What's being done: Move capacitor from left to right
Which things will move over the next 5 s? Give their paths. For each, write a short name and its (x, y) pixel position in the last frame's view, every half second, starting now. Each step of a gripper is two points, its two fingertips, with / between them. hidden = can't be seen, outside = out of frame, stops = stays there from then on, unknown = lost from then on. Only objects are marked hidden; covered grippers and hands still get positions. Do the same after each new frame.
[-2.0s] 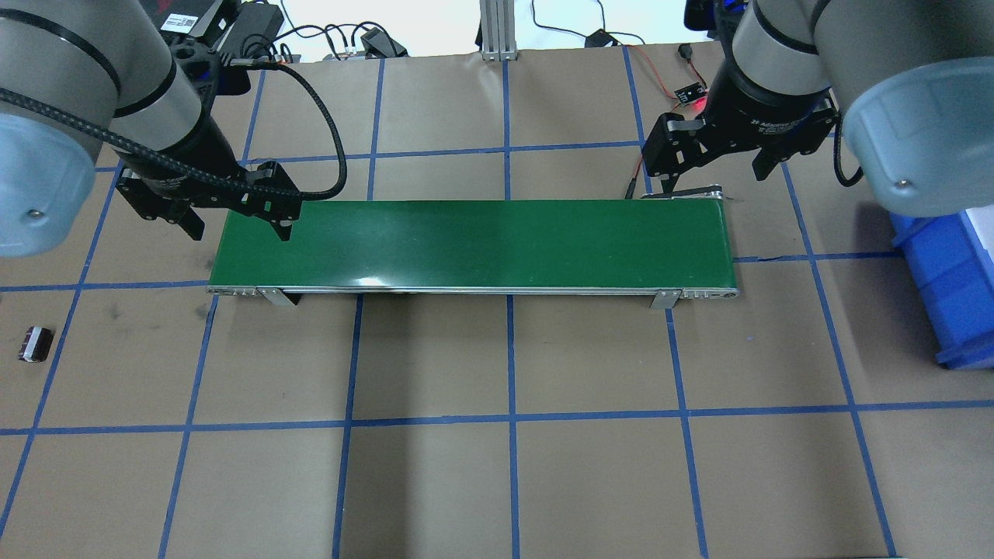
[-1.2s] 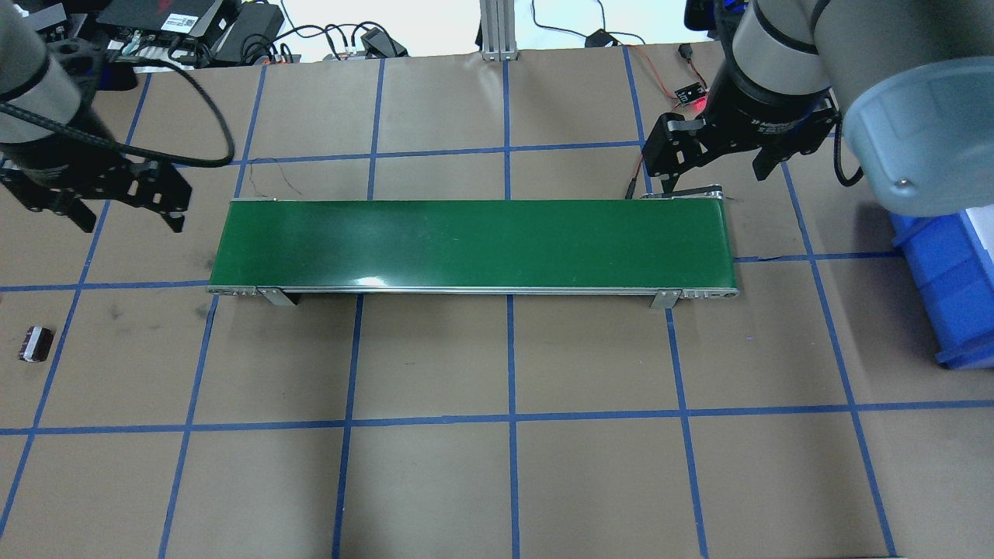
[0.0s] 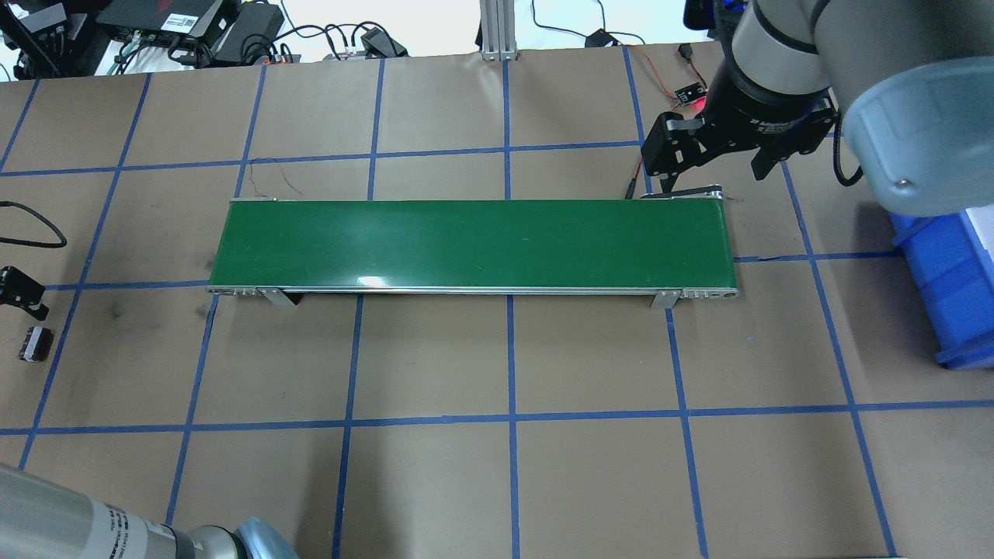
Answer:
small black capacitor: (36, 345) (36, 345) (36, 345) (36, 345) (8, 339) (69, 259) (150, 229) (228, 224) (250, 225) (278, 222) (308, 223)
robot's left gripper: outside/(42, 317) outside/(51, 337) (12, 351)/(60, 346) (15, 352)/(59, 348) (1, 354)/(22, 353) (39, 263)/(62, 265) (176, 217)/(197, 219) (224, 229)/(243, 231) (244, 232)/(261, 234) (221, 232)/(268, 232) (175, 214)/(240, 219)

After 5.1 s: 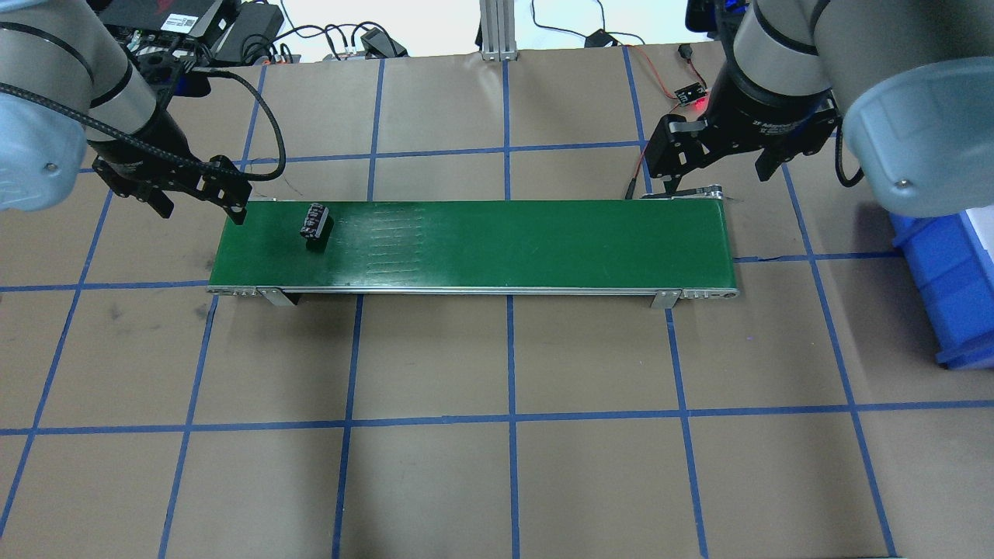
small black capacitor: (315, 224) (340, 223) (365, 222) (390, 220) (416, 220) (443, 220) (470, 220) (497, 220) (524, 220) (552, 220) (582, 220)
robot's left gripper: (174, 214)/(240, 219) (187, 218)/(258, 228) stops
robot's right gripper: (671, 186)/(757, 174) (667, 188)/(750, 177) (642, 177)/(713, 167) (620, 193)/(682, 186) (628, 208)/(686, 208) (633, 214)/(691, 216) (634, 213)/(692, 215) (636, 208)/(695, 210) (637, 201)/(695, 203) (634, 203)/(693, 206) (632, 204)/(689, 211)

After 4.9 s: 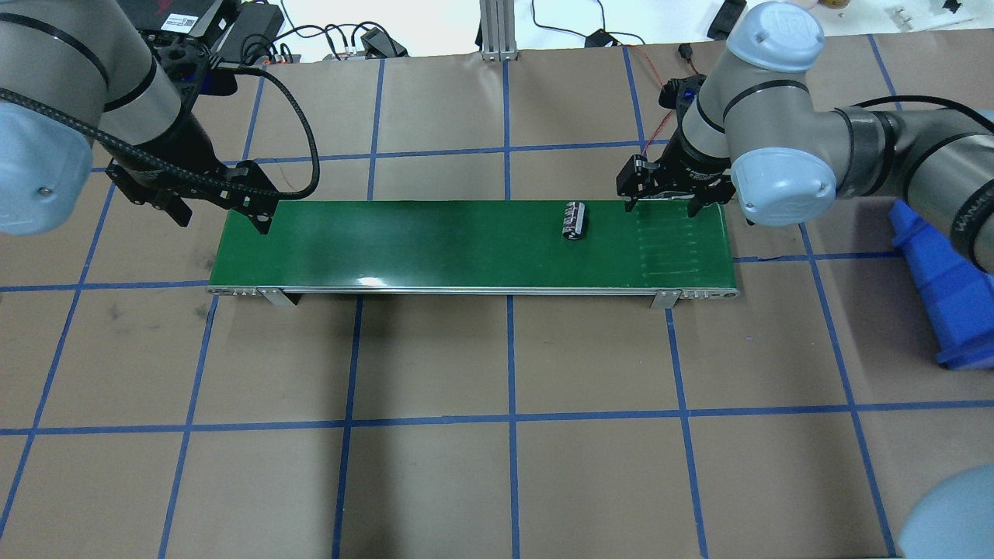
small black capacitor: (575, 220) (603, 219) (630, 219) (664, 213) (712, 189) (791, 168) (964, 158) hidden (989, 242) hidden hidden
robot's right gripper: (633, 204)/(691, 210) (626, 201)/(683, 212) (619, 204)/(674, 217) (633, 211)/(681, 219) (681, 206)/(703, 206) (772, 158)/(798, 156) (948, 156)/(975, 149) outside outside outside (884, 149)/(968, 131)

